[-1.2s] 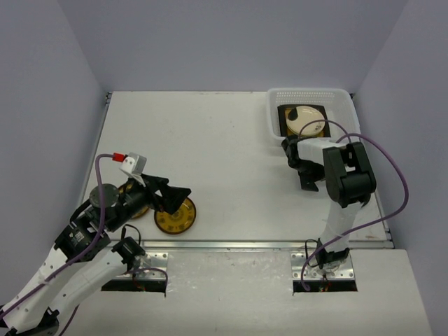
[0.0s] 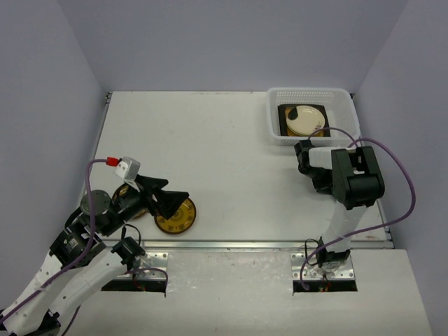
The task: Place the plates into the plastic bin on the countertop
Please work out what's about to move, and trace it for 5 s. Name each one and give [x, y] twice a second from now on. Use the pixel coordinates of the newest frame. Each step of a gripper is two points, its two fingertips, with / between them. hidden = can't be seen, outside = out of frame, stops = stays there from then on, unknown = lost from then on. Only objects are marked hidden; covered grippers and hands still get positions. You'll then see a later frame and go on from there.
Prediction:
blue patterned plate: hidden hidden [336, 176] [316, 135] [303, 108] [309, 117] stops
yellow patterned plate: [175, 214] [175, 214] [175, 214] [175, 214] [175, 214] [175, 214] [175, 214] [175, 214] [177, 215] [224, 174] [299, 105]
robot's left gripper: [169, 181]/[188, 194] [168, 181]/[186, 195] [168, 181]/[186, 195] [169, 180]/[188, 193] [167, 180]/[186, 192] [166, 179]/[186, 190] [144, 174]/[166, 179] stops
robot's right gripper: [333, 194]/[339, 192] [330, 192]/[330, 192] [319, 177]/[319, 177] [286, 116]/[286, 116] [298, 115]/[300, 113] [274, 115]/[294, 101] [207, 187]/[222, 180] [186, 206]/[197, 205] [191, 209]/[191, 209] [230, 159]/[230, 159] [320, 122]/[320, 122]

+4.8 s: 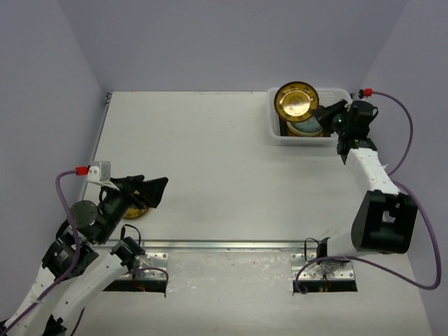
yellow patterned plate: [296, 102] [306, 113] [308, 118] stops
yellow patterned plate: [132, 201] [132, 201] [132, 201] [132, 201] [132, 201] [132, 201] [138, 198] [176, 184] [304, 101] [314, 111] [306, 118]
robot's left gripper: [143, 175]/[165, 178] [149, 175]/[172, 179] [151, 175]/[174, 180] [152, 174]/[176, 177] [139, 172]/[165, 169] [123, 176]/[150, 167] [120, 176]/[147, 166] [127, 173]/[154, 166] [135, 171]/[162, 167] stops
robot's right gripper: [311, 112]/[311, 112] [321, 128]/[321, 128] [323, 101]/[325, 121] [306, 114]/[312, 132] [206, 175]/[215, 177] [145, 199]/[159, 200] [147, 195]/[148, 195] [190, 186]/[190, 186] [321, 118]/[321, 118] [325, 107]/[327, 128] [315, 117]/[324, 136]

